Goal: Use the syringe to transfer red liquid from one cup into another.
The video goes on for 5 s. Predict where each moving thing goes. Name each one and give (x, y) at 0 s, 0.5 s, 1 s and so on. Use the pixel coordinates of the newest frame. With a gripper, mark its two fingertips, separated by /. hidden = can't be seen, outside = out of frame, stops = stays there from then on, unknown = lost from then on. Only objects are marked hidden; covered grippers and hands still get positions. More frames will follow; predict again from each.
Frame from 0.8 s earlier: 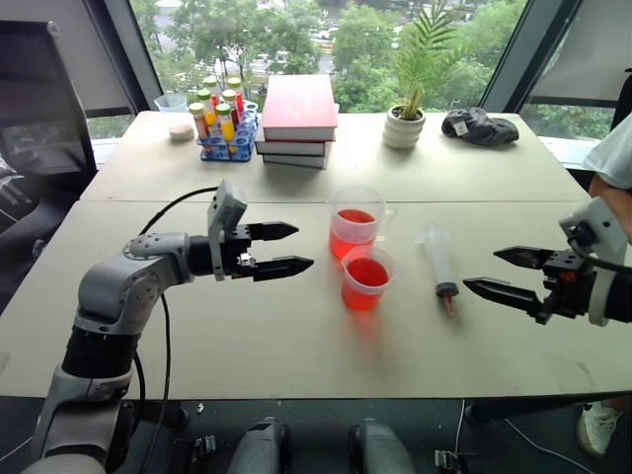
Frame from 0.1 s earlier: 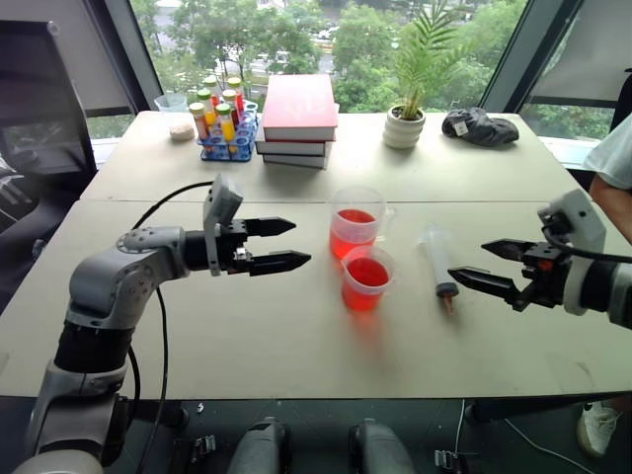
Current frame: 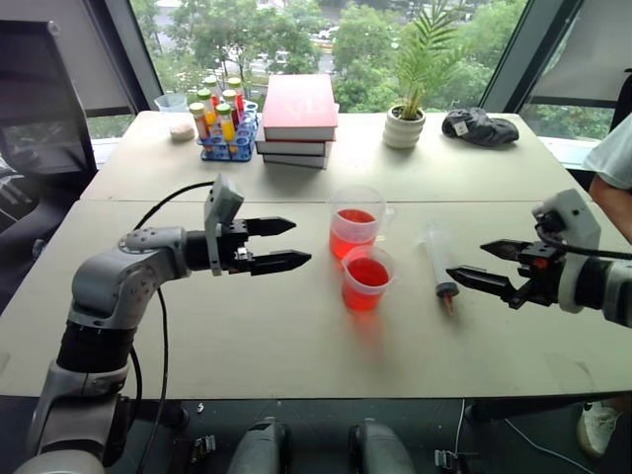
clear plastic syringe: (440, 263) (440, 263) (436, 252) (416, 200) (395, 149) (370, 163) (363, 185) (360, 195) (361, 189) (359, 177) (355, 175)
left gripper: (311, 256)/(296, 224) (318, 257)/(303, 225) (323, 254)/(307, 223) (318, 237)/(302, 206) (312, 220)/(297, 190) (324, 199)/(307, 169) (362, 165)/(342, 138) (371, 149)/(359, 137) (367, 142)/(362, 138) (366, 127)/(358, 120) (364, 122)/(349, 108)
right gripper: (445, 270)/(479, 247) (426, 257)/(457, 243) (405, 242)/(439, 233) (391, 184)/(424, 177) (377, 127)/(410, 122) (355, 139)/(384, 136) (346, 167)/(374, 161) (342, 178)/(369, 171) (342, 174)/(370, 166) (341, 167)/(369, 157) (338, 171)/(365, 160)

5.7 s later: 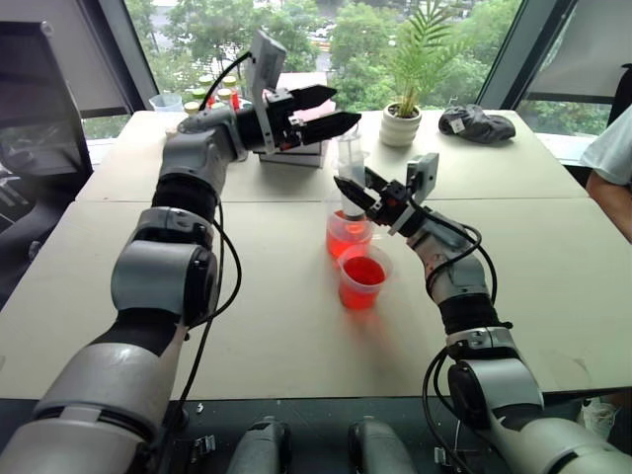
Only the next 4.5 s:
clear plastic syringe: (351, 172) (374, 116) (376, 152) (369, 199) (367, 200) (364, 200) (364, 205) (380, 191) (407, 184) (461, 172)
left gripper: (361, 116)/(337, 91) (327, 140)/(309, 113) (342, 145)/(326, 118) (377, 136)/(361, 110) (378, 140)/(369, 123) (376, 141)/(372, 136) (375, 149)/(371, 144) (371, 161)/(364, 145) (335, 179)/(319, 153) (314, 216)/(296, 190)
right gripper: (334, 177)/(360, 165) (351, 118)/(384, 104) (353, 153)/(386, 142) (347, 199)/(378, 186) (344, 198)/(376, 184) (342, 198)/(373, 182) (341, 196)/(372, 180) (357, 177)/(389, 163) (383, 171)/(415, 158) (438, 157)/(468, 148)

